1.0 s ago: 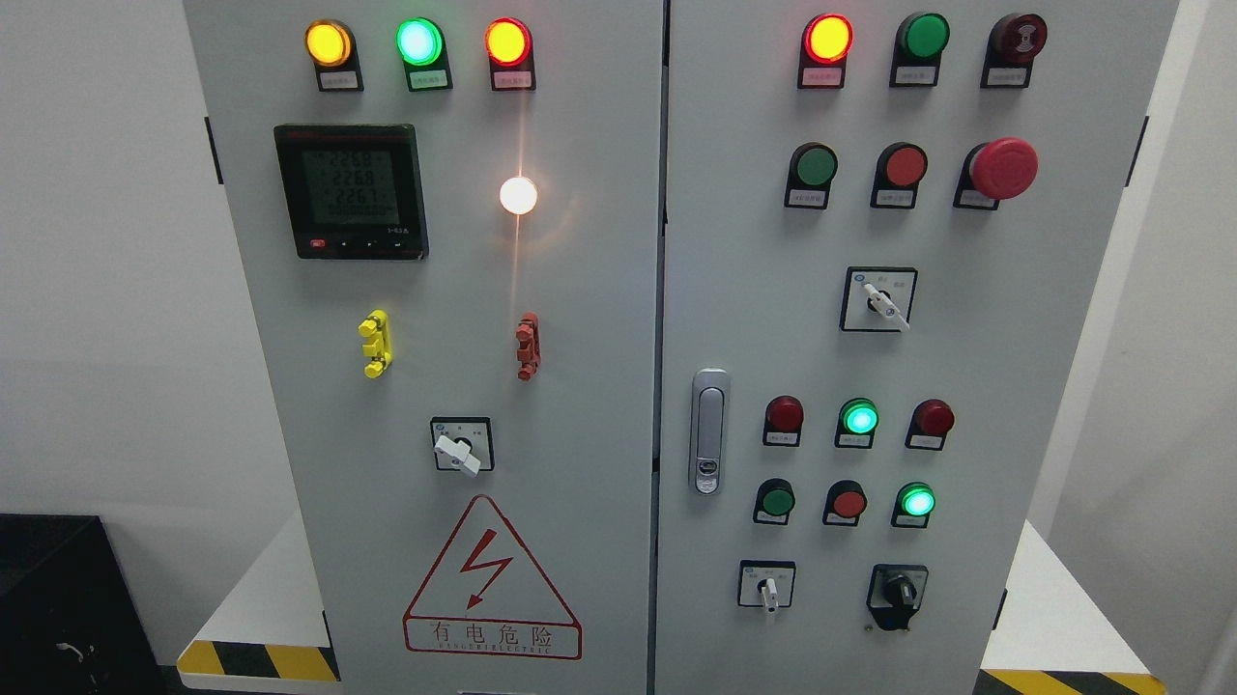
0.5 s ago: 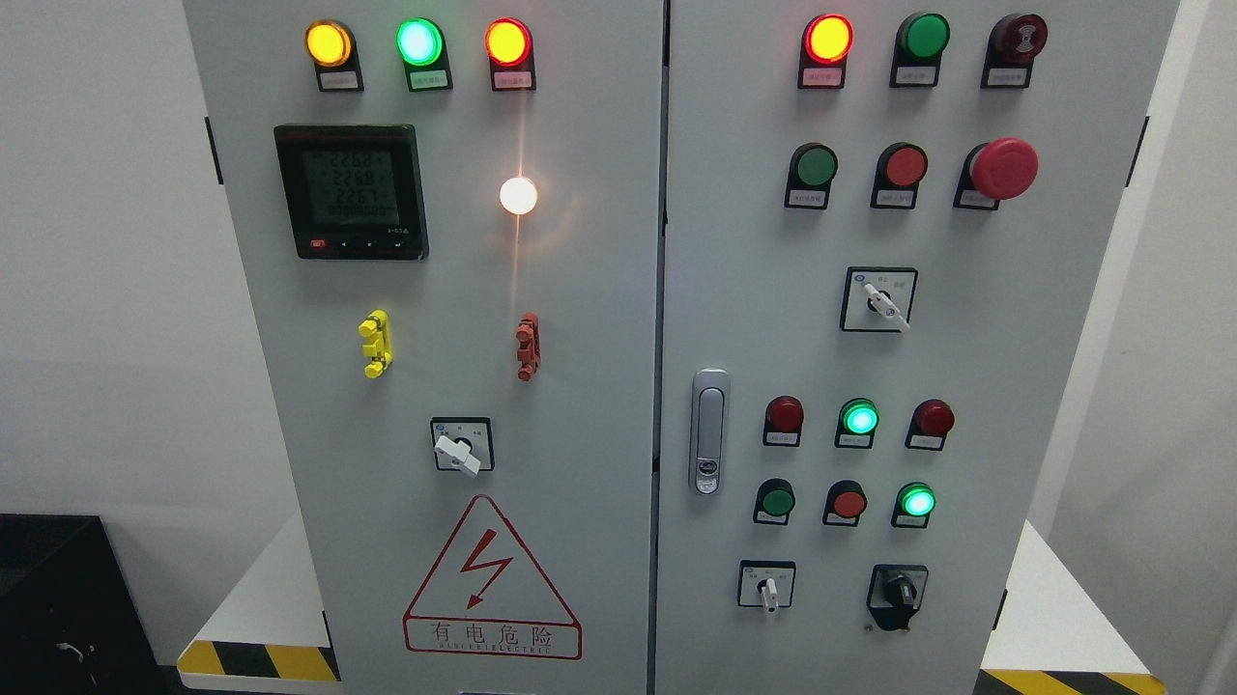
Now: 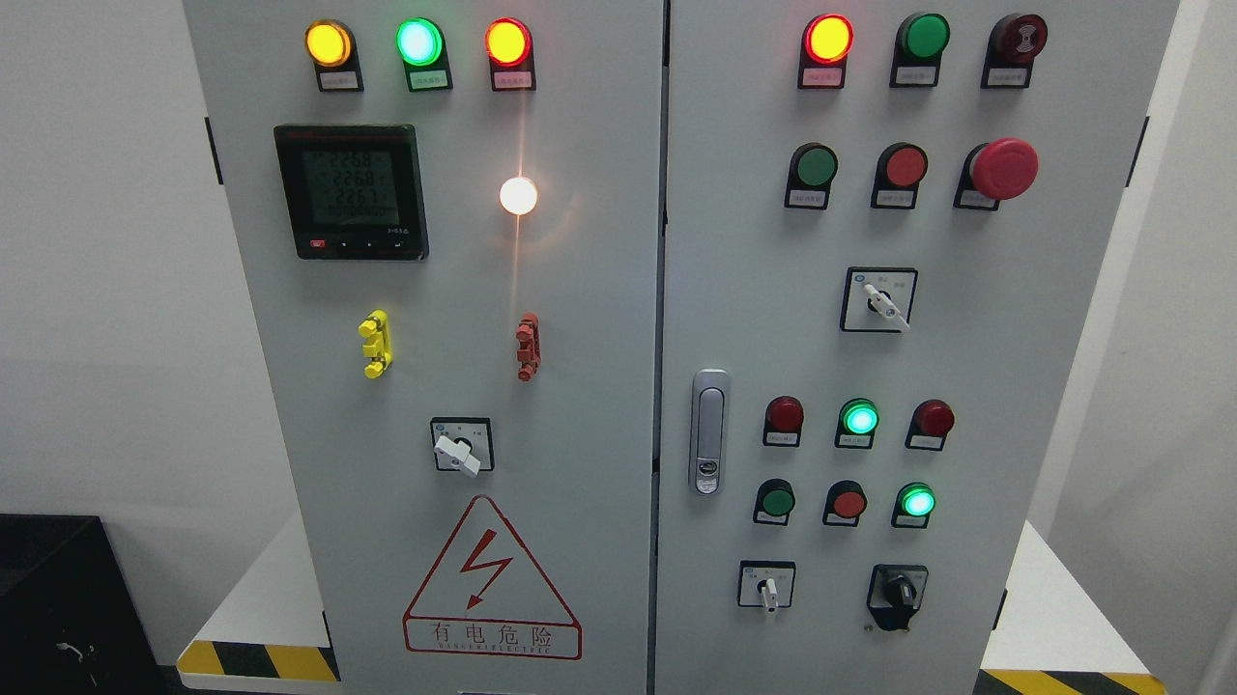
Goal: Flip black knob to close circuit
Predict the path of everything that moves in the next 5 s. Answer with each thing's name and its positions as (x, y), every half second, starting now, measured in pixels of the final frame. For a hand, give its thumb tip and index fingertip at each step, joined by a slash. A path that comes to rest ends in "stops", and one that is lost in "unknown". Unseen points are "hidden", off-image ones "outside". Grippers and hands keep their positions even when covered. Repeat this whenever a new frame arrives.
gray robot hand: outside outside outside outside outside outside outside outside (867, 653)/(940, 687) (871, 626)/(943, 679) (876, 617)/(946, 668)

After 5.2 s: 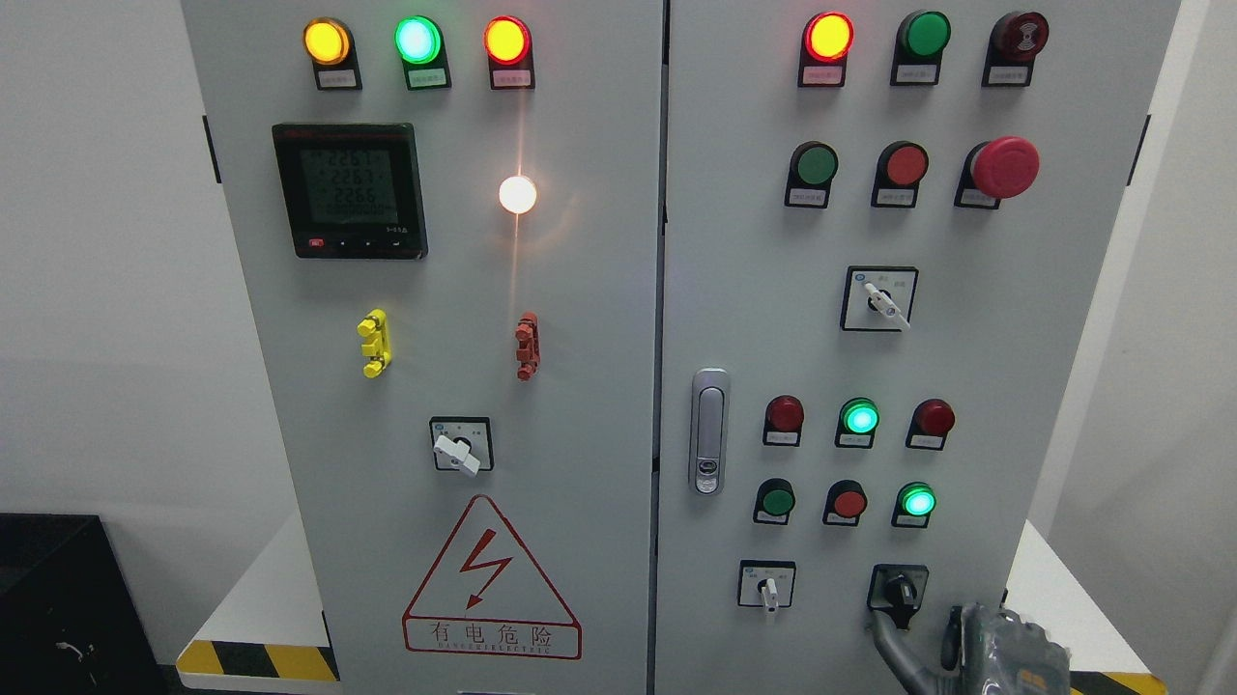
gray robot hand: (878, 614)/(947, 664) (883, 612)/(955, 662) (887, 610)/(963, 658) (895, 616)/(970, 658) (903, 620)/(976, 658) (903, 620)/(975, 657) (903, 620)/(974, 656) (882, 604)/(956, 656) (891, 625)/(953, 658) (908, 657)/(953, 659) (926, 674)/(952, 656)

